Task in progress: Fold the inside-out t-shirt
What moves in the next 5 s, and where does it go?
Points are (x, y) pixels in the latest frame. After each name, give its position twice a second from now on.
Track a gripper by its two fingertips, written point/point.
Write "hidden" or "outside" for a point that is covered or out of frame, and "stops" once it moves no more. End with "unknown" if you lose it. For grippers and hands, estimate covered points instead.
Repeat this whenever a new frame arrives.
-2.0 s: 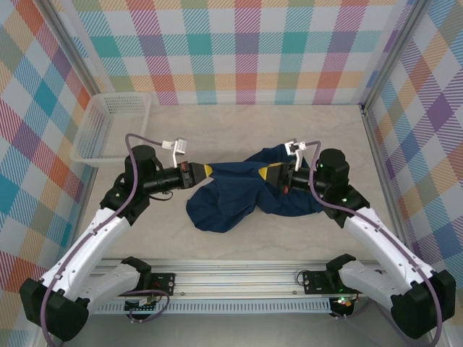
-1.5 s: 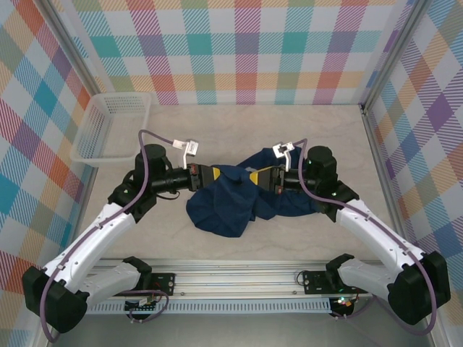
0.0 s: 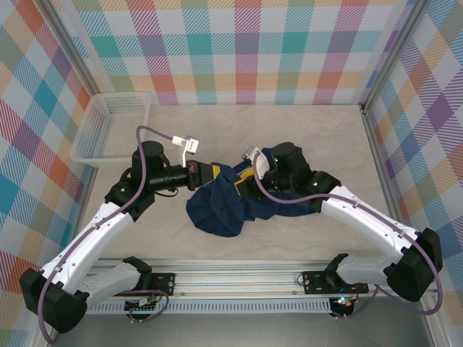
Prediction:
robot's left gripper: (219, 169)/(219, 169) (219, 170)/(219, 170) (207, 171)/(208, 171) (194, 188)/(205, 186) (209, 190)/(216, 188) (219, 178)/(219, 178) (219, 175)/(219, 175) (208, 184)/(211, 185) (193, 199)/(207, 197) (196, 200)/(211, 198) (206, 210)/(209, 209)
robot's right gripper: (235, 185)/(241, 178) (233, 185)/(238, 178) (236, 178)/(237, 178) (220, 184)/(220, 184) (218, 184)/(218, 184) (232, 180)/(232, 180) (239, 184)/(239, 184) (236, 185)/(236, 185) (223, 198)/(223, 197) (223, 197)/(224, 197) (228, 190)/(228, 190)

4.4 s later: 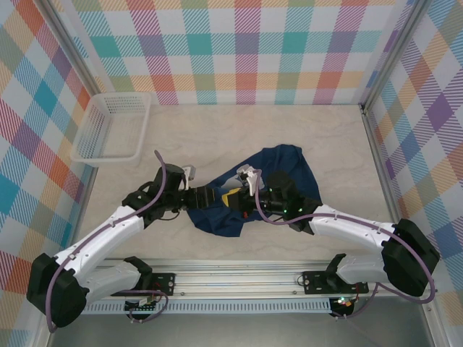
navy blue t-shirt: (256, 192) (256, 192) (256, 192) (256, 193) (256, 193) (257, 194) (255, 194) (255, 194) (250, 179) (242, 123) (239, 163)
robot's left gripper: (196, 198)/(211, 196) (203, 211)/(209, 210) (204, 191)/(204, 191) (217, 192)/(217, 192) (217, 190)/(217, 190) (201, 219)/(212, 220) (193, 178)/(212, 176) (207, 188)/(215, 187) (210, 159)/(210, 159) (221, 152)/(223, 152) (213, 196)/(228, 199)
robot's right gripper: (223, 197)/(223, 197) (226, 192)/(226, 192) (248, 182)/(248, 182) (241, 189)/(243, 187) (239, 199)/(246, 193) (252, 183)/(264, 180) (258, 161)/(273, 159) (254, 155)/(264, 154) (264, 132)/(264, 132) (292, 105)/(293, 105) (269, 190)/(282, 188)

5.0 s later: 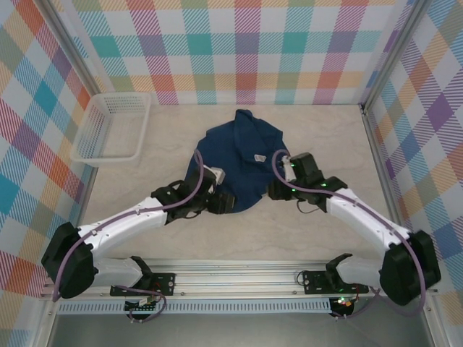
navy blue t-shirt: (239, 163) (239, 164) (239, 164) (241, 165) (242, 165) (243, 169) (244, 173) (245, 177) (246, 177) stops
robot's left gripper: (214, 196)/(229, 200) (191, 189)/(207, 188) (183, 199)/(198, 196) (211, 187)/(224, 186) (233, 185)/(236, 185) (219, 198)/(219, 198) (200, 210)/(209, 210) (217, 206)/(226, 209) (222, 195)/(222, 195) (218, 187)/(218, 187) (220, 187)/(220, 187)
robot's right gripper: (270, 190)/(283, 188) (226, 184)/(238, 180) (228, 180)/(232, 178) (234, 167)/(235, 167) (235, 170)/(237, 170) (244, 171)/(244, 171) (245, 185)/(246, 185) (246, 186)/(246, 186) (252, 186)/(252, 186) (255, 187)/(259, 186) (236, 195)/(244, 184)

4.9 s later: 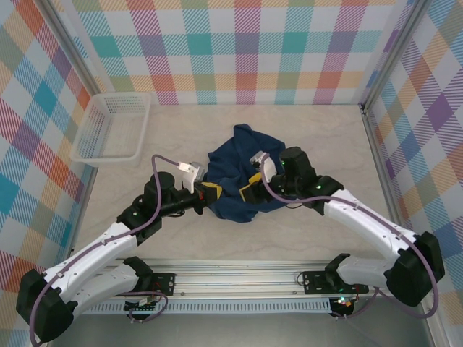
navy blue t-shirt: (248, 176) (249, 176) (249, 178) (250, 182) (250, 186) (249, 187) stops
robot's left gripper: (220, 187)/(220, 187) (220, 188)/(220, 188) (201, 183)/(206, 184) (213, 192)/(221, 195) (225, 195)/(229, 197) (221, 184)/(221, 184) (221, 175)/(221, 175) (221, 175)/(221, 175) (221, 175)/(221, 175) (198, 171)/(199, 171) (199, 174)/(199, 174)
robot's right gripper: (241, 191)/(250, 182) (229, 187)/(232, 183) (236, 172)/(236, 172) (234, 173)/(234, 173) (235, 173)/(235, 173) (242, 171)/(242, 171) (246, 174)/(251, 171) (239, 186)/(246, 182) (239, 188)/(241, 187) (244, 168)/(244, 168) (234, 174)/(240, 169)

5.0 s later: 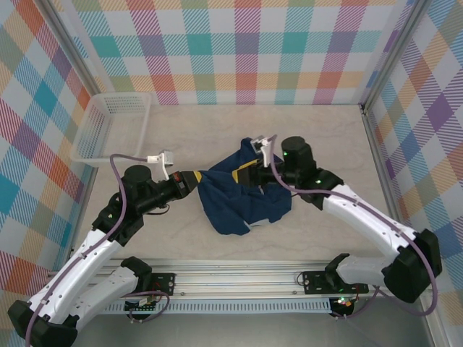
robot's left gripper: (199, 174)/(199, 174) (202, 175)/(203, 175) (193, 174)/(194, 174) (188, 176)/(198, 175) (215, 185)/(222, 185) (220, 182)/(222, 182) (218, 178)/(218, 178) (220, 174)/(220, 174) (220, 173)/(220, 173) (218, 174)/(218, 174) (198, 179)/(208, 181)
robot's right gripper: (233, 174)/(240, 170) (220, 183)/(229, 174) (234, 168)/(234, 168) (232, 173)/(232, 173) (231, 172)/(231, 172) (231, 172)/(231, 172) (237, 171)/(237, 171) (237, 182)/(242, 177) (222, 196)/(227, 189) (223, 192)/(223, 192) (229, 184)/(229, 184)

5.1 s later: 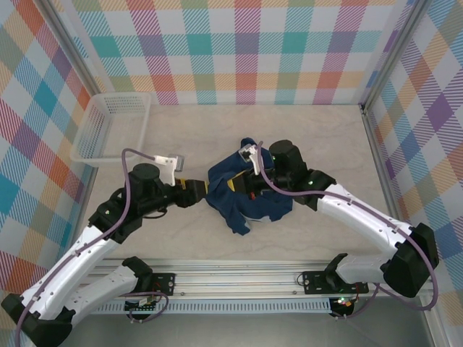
robot's left gripper: (194, 182)/(207, 184) (191, 192)/(205, 193) (207, 191)/(213, 192) (202, 192)/(203, 192) (200, 190)/(207, 190) (204, 188)/(214, 187) (208, 187)/(214, 185) (210, 187)/(213, 186) (212, 188)/(212, 187) (199, 169)/(199, 169) (200, 172)/(200, 172)
robot's right gripper: (229, 183)/(229, 183) (229, 181)/(229, 181) (229, 182)/(229, 182) (232, 182)/(232, 182) (233, 180)/(233, 180) (232, 181)/(233, 181) (232, 181)/(233, 181) (233, 181)/(233, 180) (233, 180)/(233, 180) (243, 172)/(244, 172) (247, 181)/(253, 177)

